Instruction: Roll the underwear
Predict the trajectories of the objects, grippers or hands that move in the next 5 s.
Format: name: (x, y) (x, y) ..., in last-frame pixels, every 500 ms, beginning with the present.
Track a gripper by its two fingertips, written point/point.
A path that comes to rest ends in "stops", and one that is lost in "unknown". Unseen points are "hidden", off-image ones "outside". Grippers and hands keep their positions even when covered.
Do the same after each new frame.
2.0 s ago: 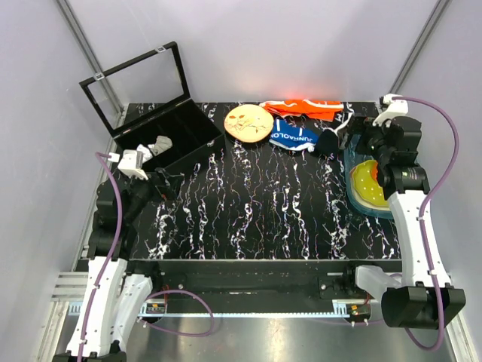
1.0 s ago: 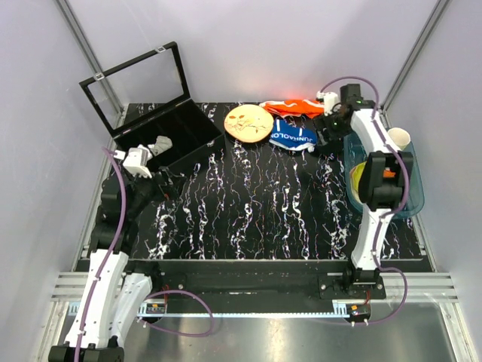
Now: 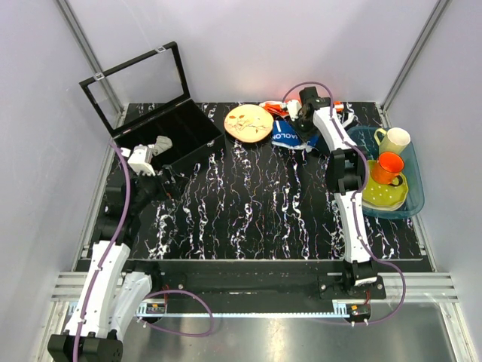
blue underwear with white trim: (294, 136) (290, 146) (265, 197) (262, 228) (266, 224) (266, 223) (267, 224) (266, 225) (263, 227) (265, 225) (268, 223)
left gripper: (171, 201)/(187, 182) (172, 201)/(188, 182) (183, 208)/(204, 189) (227, 248)/(244, 242) (239, 268)/(255, 257) (238, 264)/(253, 253) (231, 252)/(241, 242) (227, 243)/(235, 235) (223, 236)/(232, 228) (226, 235)/(237, 229) (238, 257)/(252, 242)
right gripper: (300, 140)/(310, 138) (303, 145)/(309, 143) (294, 190)/(299, 191) (292, 211)/(299, 216) (297, 214)/(304, 219) (297, 214)/(303, 219) (297, 215)/(303, 220) (296, 214)/(301, 218) (296, 204)/(302, 208) (299, 197)/(304, 200) (299, 198)/(304, 202)

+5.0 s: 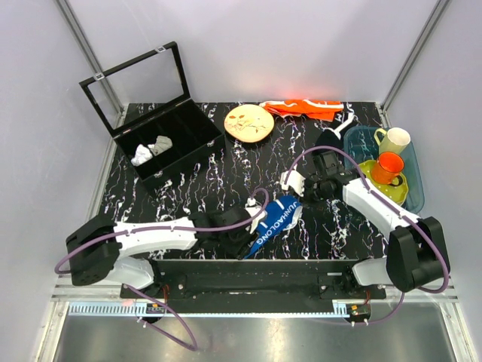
blue underwear with white trim: (268, 223) (269, 223) (264, 196) (260, 169) (259, 185) (260, 226) (261, 234) (263, 226) (272, 206) stops
left gripper: (240, 259)/(253, 243) (242, 260)/(248, 253) (231, 229)/(237, 222) (220, 196)/(226, 191) (215, 200)/(224, 194) (214, 224)/(226, 218) (204, 223)/(219, 215) (201, 222)/(215, 213) stops
right gripper: (299, 198)/(304, 202) (299, 198)/(304, 202) (301, 181)/(306, 185) (303, 163)/(309, 167) (302, 173)/(311, 177) (299, 199)/(312, 203) (297, 199)/(309, 203) (294, 181)/(301, 184) (294, 166)/(302, 169) (301, 175)/(314, 177) (306, 181)/(317, 179)

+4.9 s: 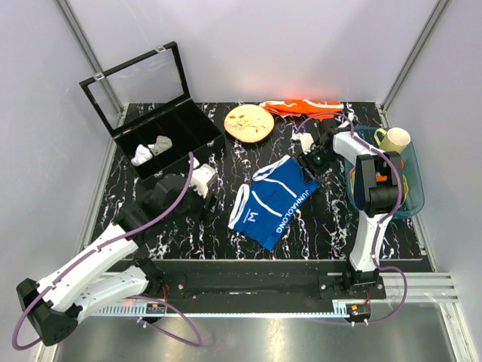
blue underwear with white trim: (273, 202) (273, 202) (273, 202) (273, 202) (273, 202) (273, 202) (273, 202) (271, 200) (263, 209) (258, 216) (256, 218)
left gripper: (201, 222)/(215, 213) (201, 222)/(215, 213) (216, 216)/(230, 208) (247, 187)/(260, 187) (271, 164)/(282, 164) (275, 163)/(283, 163) (276, 164)/(281, 163) (264, 164)/(269, 162) (251, 186)/(256, 181) (237, 205)/(242, 200) (231, 215)/(238, 209)
right gripper: (306, 181)/(317, 179) (306, 182)/(316, 179) (308, 182)/(315, 179) (307, 181)/(314, 179) (305, 180)/(311, 178) (306, 179)/(312, 177) (306, 177)/(312, 176) (304, 167)/(310, 168) (284, 191)/(291, 191) (267, 219)/(275, 216) (266, 227)/(276, 222)

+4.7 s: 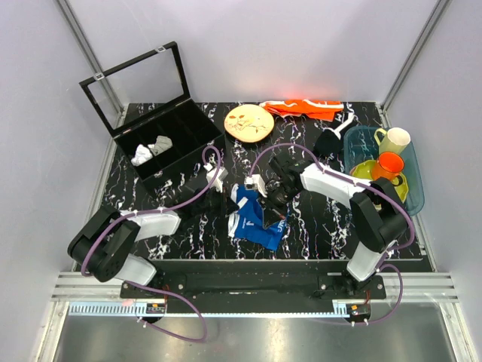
blue underwear with white trim: (257, 217) (256, 218) (256, 219) (259, 214) (264, 207) (264, 206) (264, 205) (272, 212) (275, 215) (277, 215) (280, 213)
left gripper: (234, 211)/(240, 207) (228, 218)/(237, 211) (226, 226)/(238, 217) (234, 226)/(248, 218) (232, 215)/(248, 203) (229, 229)/(242, 206) (234, 253)/(242, 217) (244, 261)/(248, 222) (252, 253)/(255, 226) (258, 240)/(261, 226) (260, 223)/(265, 217)
right gripper: (264, 227)/(271, 223) (268, 226)/(281, 220) (272, 223)/(290, 216) (279, 210)/(292, 208) (284, 199)/(297, 200) (282, 205)/(294, 209) (283, 210)/(290, 219) (289, 215)/(293, 228) (294, 221)/(297, 233) (297, 222)/(300, 233) (299, 215)/(306, 221)

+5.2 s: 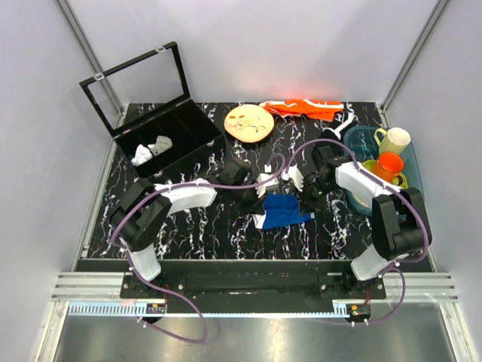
blue underwear with white trim: (282, 211) (282, 204) (282, 198) (282, 195) (282, 195) (282, 195) (278, 194) (276, 195) stops
left gripper: (258, 215)/(264, 212) (255, 202)/(264, 200) (255, 198)/(266, 194) (253, 191)/(265, 182) (259, 199)/(275, 194) (259, 201)/(272, 196) (256, 189)/(269, 185) (252, 181)/(264, 175) (228, 176)/(242, 163) (215, 198)/(233, 183) (215, 212)/(235, 197)
right gripper: (300, 210)/(312, 211) (302, 204)/(314, 203) (303, 195)/(314, 195) (301, 185)/(311, 187) (300, 185)/(310, 185) (300, 185)/(310, 185) (300, 196)/(311, 195) (302, 198)/(313, 196) (307, 214)/(324, 217) (298, 214)/(314, 222) (293, 211)/(304, 217)

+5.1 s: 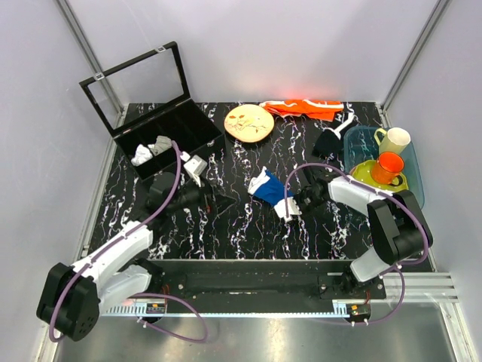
blue underwear with white trim: (273, 192) (278, 206) (278, 208) (278, 207) (278, 207) (279, 206) (281, 206) (280, 204) (276, 197) (276, 192) (276, 190)
left gripper: (215, 216)/(236, 201) (224, 230)/(245, 217) (236, 260)/(258, 250) (275, 246)/(285, 227) (285, 237)/(291, 222) (284, 234)/(291, 222) (273, 226)/(286, 221) (260, 219)/(275, 222) (256, 211)/(272, 217) (255, 208)/(271, 212) (254, 207)/(270, 210)
right gripper: (291, 210)/(300, 215) (288, 224)/(298, 222) (285, 228)/(294, 223) (282, 220)/(292, 219) (282, 217)/(292, 217) (286, 211)/(298, 212) (299, 205)/(314, 208) (298, 219)/(313, 224) (286, 215)/(298, 229) (280, 212)/(293, 226) (279, 209)/(291, 223)

